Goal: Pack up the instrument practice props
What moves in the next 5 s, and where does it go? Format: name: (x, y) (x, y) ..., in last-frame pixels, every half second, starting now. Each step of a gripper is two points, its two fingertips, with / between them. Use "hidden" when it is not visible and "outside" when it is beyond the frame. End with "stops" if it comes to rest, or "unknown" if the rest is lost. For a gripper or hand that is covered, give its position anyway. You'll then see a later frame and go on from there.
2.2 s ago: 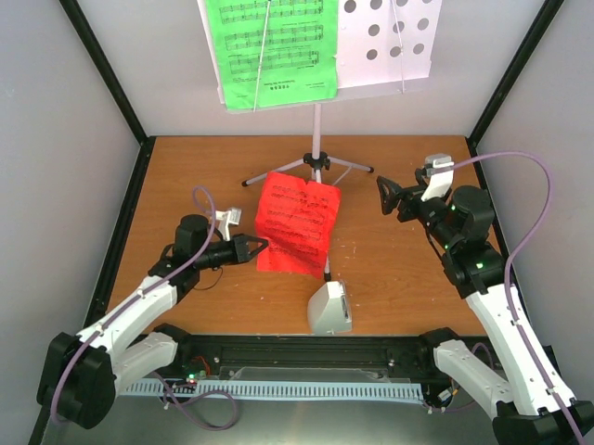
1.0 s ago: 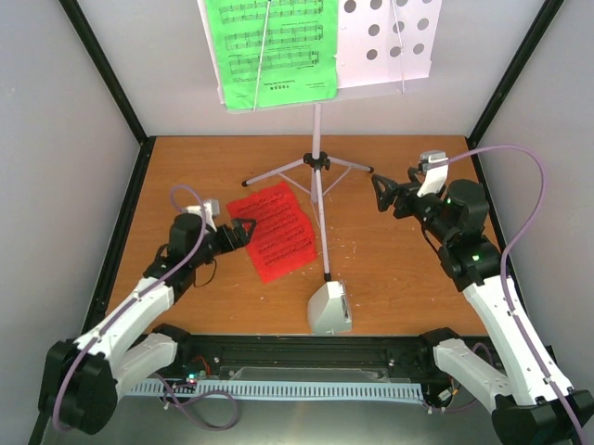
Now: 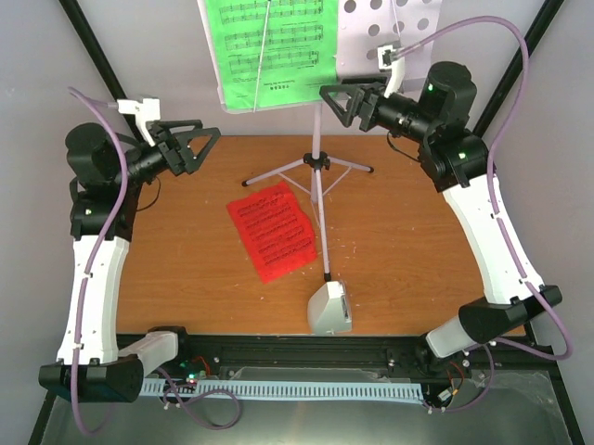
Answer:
robot's left gripper: (200, 123)/(217, 131) (208, 121)/(221, 130) (209, 119)/(222, 128) (209, 119)/(221, 128) (209, 119)/(221, 128) (208, 119)/(221, 129) (208, 119)/(220, 129) (205, 119)/(219, 129) (205, 118)/(218, 129) (196, 84)/(211, 98) (239, 53)/(253, 64)
robot's right gripper: (321, 91)/(342, 84) (321, 77)/(340, 76) (320, 80)/(336, 80) (318, 79)/(332, 80) (316, 76)/(327, 77) (315, 78)/(320, 79) (315, 85)/(319, 85) (315, 77)/(319, 77) (313, 74)/(318, 74) stops

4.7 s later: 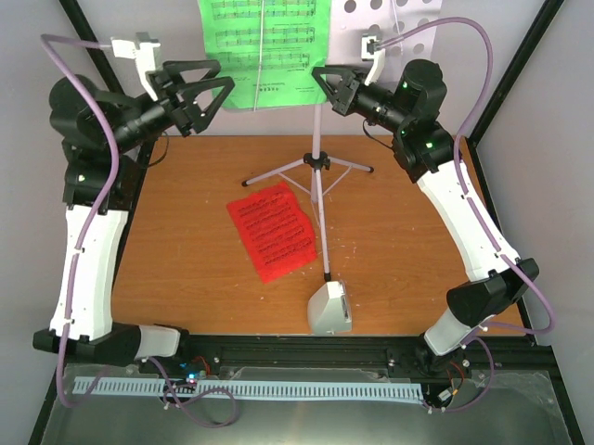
green sheet music: (266, 50) (266, 50) (266, 50) (267, 50) (266, 51) (283, 52) (341, 51) (386, 52) (380, 65) (355, 95) (335, 136)
robot's left gripper: (217, 64)/(230, 80) (245, 55)/(260, 62) (257, 51)/(267, 55) (270, 50)/(276, 53) (273, 47)/(274, 48) (273, 48)/(274, 48) (273, 47)/(274, 47) (271, 44)/(276, 47) (253, 70)/(269, 81) (259, 143)/(268, 158) (273, 162)/(278, 171)
robot's right gripper: (313, 72)/(314, 72) (313, 72)/(314, 72) (313, 73)/(313, 73) (313, 74)/(314, 73) (314, 74)/(315, 74) (322, 77)/(323, 77) (390, 79)/(391, 79) (422, 90)/(422, 90) (418, 110)/(419, 110) (370, 162)/(371, 162) (358, 179)/(358, 179)

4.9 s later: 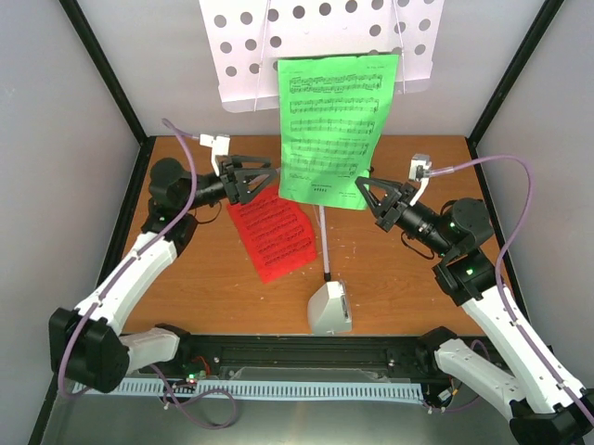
green sheet music: (333, 131) (348, 172) (360, 187) (321, 190) (254, 206) (221, 225) (222, 241) (234, 243) (235, 246) stops
robot's left gripper: (270, 162)/(276, 172) (284, 159)/(288, 166) (288, 162)/(293, 171) (228, 181)/(244, 182) (164, 177)/(196, 168) (137, 178)/(173, 166) (142, 177)/(178, 166) (147, 178)/(183, 169) (180, 175)/(210, 172) (257, 188)/(278, 190) (309, 189)/(331, 191)
robot's right gripper: (358, 179)/(359, 179) (358, 177)/(358, 177) (354, 178)/(354, 178) (302, 189)/(302, 189) (226, 213)/(226, 213) (205, 229)/(205, 229) (244, 244)/(244, 244) (263, 249)/(263, 249) (266, 233)/(289, 221) (350, 208)/(377, 210) (361, 214)/(387, 220)

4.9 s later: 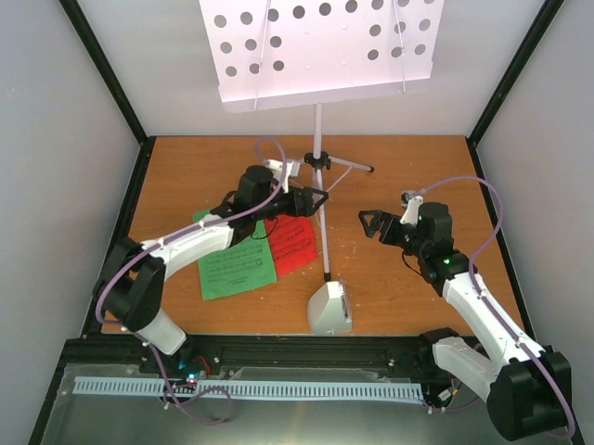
pink perforated music stand: (319, 91) (320, 91) (321, 91) (329, 97) (342, 105) stops
robot's left gripper: (307, 193)/(328, 196) (321, 190)/(335, 192) (326, 192)/(329, 193) (322, 201)/(325, 202) (323, 203)/(333, 215) (277, 157)/(298, 169) (212, 157)/(239, 161) (207, 170)/(236, 174) stops
robot's right gripper: (361, 213)/(386, 220) (365, 213)/(391, 220) (368, 217)/(393, 225) (372, 220)/(397, 227) (367, 219)/(390, 224) (353, 205)/(367, 208) (329, 191)/(337, 188) (333, 191)/(340, 188) (331, 187)/(336, 185) (332, 187)/(335, 185) (334, 191)/(344, 178)

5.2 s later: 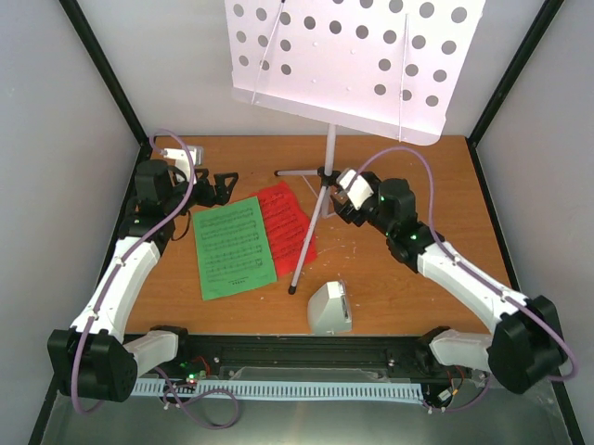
robot's right gripper: (332, 196)/(353, 173) (333, 191)/(358, 186) (344, 178)/(351, 197) (344, 178)/(345, 197) (340, 179)/(340, 194) (338, 180)/(337, 195) (336, 182)/(335, 188) (338, 178)/(338, 189) (337, 182)/(337, 185) (335, 184)/(337, 185) (331, 197)/(348, 186)

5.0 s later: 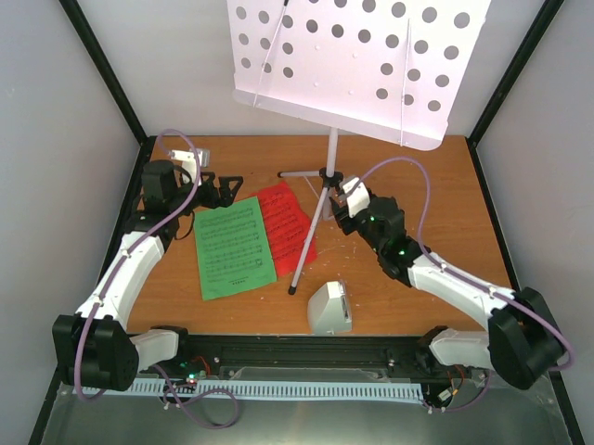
red sheet music: (274, 231) (274, 231) (274, 231) (274, 231) (274, 231) (274, 231) (273, 240) (271, 249) (263, 276) (261, 283) (261, 283)
green sheet music: (234, 248) (234, 248) (234, 248) (234, 248) (234, 248) (234, 249) (230, 254) (225, 259) (212, 272) (209, 275) (209, 275)
pink perforated music stand: (342, 107) (342, 107) (342, 107) (342, 107) (342, 107) (343, 106) (344, 107) (346, 108) (348, 111) (352, 111) (368, 104)
robot's left gripper: (214, 175)/(242, 180) (218, 177)/(244, 182) (279, 201)/(292, 208) (299, 220)/(309, 225) (307, 225)/(315, 228) (316, 230)/(319, 232) (317, 231)/(319, 233) (314, 231)/(316, 233) (318, 219)/(320, 222) (319, 218)/(321, 220) (326, 203)/(327, 207)
robot's right gripper: (330, 198)/(349, 186) (368, 201)/(395, 193) (359, 172)/(375, 163) (330, 150)/(338, 138) (323, 138)/(328, 129) (323, 132)/(325, 128) (322, 134)/(324, 129) (323, 140)/(326, 135) (319, 154)/(322, 150) (322, 153)/(325, 150) (331, 139)/(335, 135)

